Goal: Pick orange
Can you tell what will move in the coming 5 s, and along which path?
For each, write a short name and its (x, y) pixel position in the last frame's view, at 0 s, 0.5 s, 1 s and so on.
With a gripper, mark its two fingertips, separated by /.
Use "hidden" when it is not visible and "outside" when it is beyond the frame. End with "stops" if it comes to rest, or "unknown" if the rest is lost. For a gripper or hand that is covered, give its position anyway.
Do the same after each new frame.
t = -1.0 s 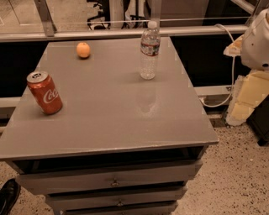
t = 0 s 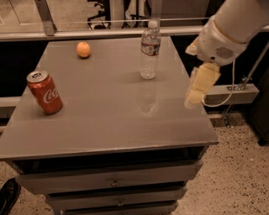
clear plastic water bottle: (150, 52) (150, 52) (150, 52) (150, 52) (150, 52) (150, 52) (153, 51) (158, 51) (163, 51) (164, 56) (157, 58)
robot gripper with yellow fingers: (192, 107)/(187, 102) (173, 103)/(169, 98) (155, 99)/(151, 94) (138, 94)/(134, 90) (123, 88)/(120, 84) (109, 82)/(106, 78) (100, 77)/(97, 73) (94, 72)/(91, 68) (87, 66)/(85, 63) (79, 63)/(77, 60) (74, 60)/(71, 56)

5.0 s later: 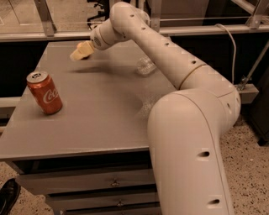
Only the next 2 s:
orange: (83, 50) (83, 50) (83, 50) (83, 48) (81, 42)
robot gripper with yellow fingers: (74, 60)/(71, 56) (70, 60)/(68, 56) (73, 60)/(71, 54) (76, 57)/(75, 50) (78, 50)/(77, 42)

